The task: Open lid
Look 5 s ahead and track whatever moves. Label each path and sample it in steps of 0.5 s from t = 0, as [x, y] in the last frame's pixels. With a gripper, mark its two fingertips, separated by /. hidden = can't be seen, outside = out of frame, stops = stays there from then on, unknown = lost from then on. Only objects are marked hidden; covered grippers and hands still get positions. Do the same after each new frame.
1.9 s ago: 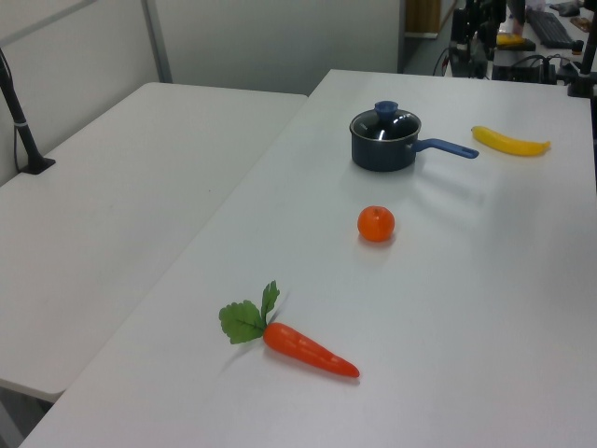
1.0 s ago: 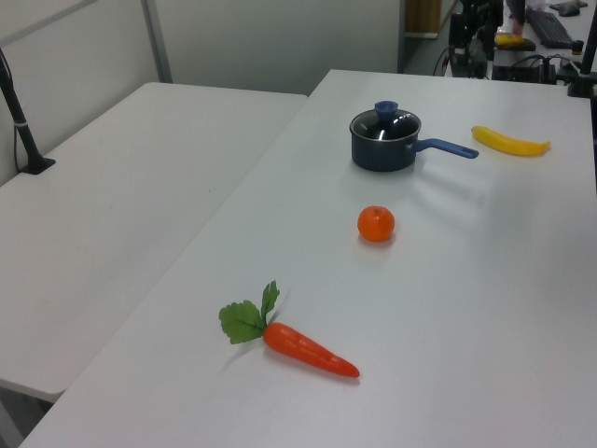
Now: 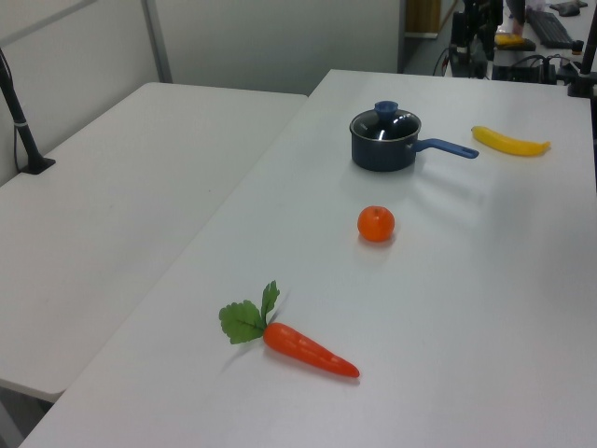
gripper: [487, 51]/[463, 65] [488, 52]/[465, 63] [475, 50]/[448, 57] [453, 82]/[418, 79] [428, 92]/[397, 83] [411, 97]/[381, 87] [400, 107]/[371, 98] [395, 109]/[366, 101] [398, 114]/[370, 108] stops

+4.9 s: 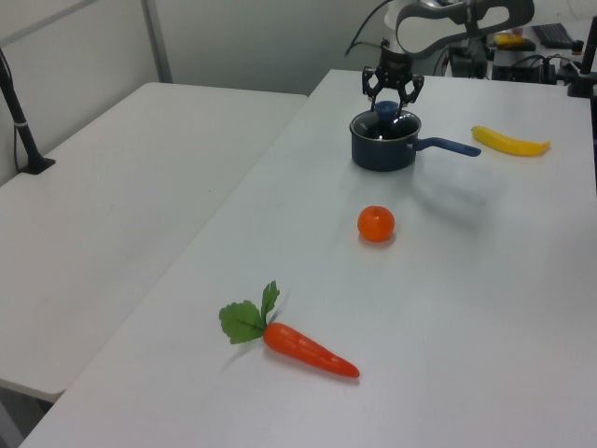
glass lid with blue knob: [385, 123] [386, 121] [388, 110] [404, 93] [435, 77] [460, 80] [468, 92] [458, 100] [450, 108] [448, 114] [446, 117]
gripper: [397, 115]/[373, 110] [397, 114]/[374, 109] [400, 98]/[378, 93] [411, 86]/[388, 82] [449, 64]/[426, 63] [470, 69]/[451, 70] [480, 81]/[462, 83] [468, 91]/[450, 93] [460, 97]/[442, 98] [457, 106]/[440, 107] [455, 107]/[437, 109]

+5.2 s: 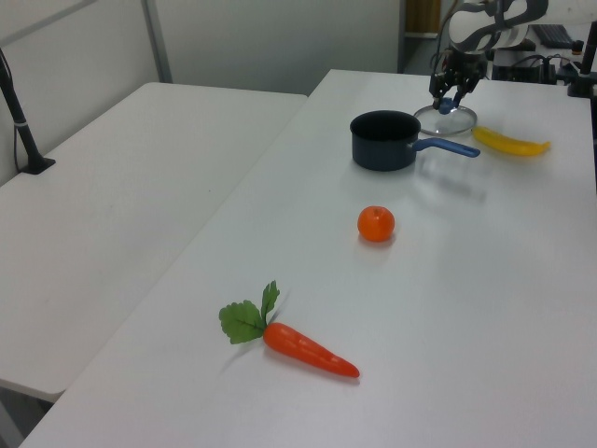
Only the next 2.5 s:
gripper: [454, 108]/[436, 110] [454, 117]/[436, 120] [458, 110]/[434, 114] [462, 79]/[434, 86] [456, 79]/[433, 93] [461, 74]/[440, 88]

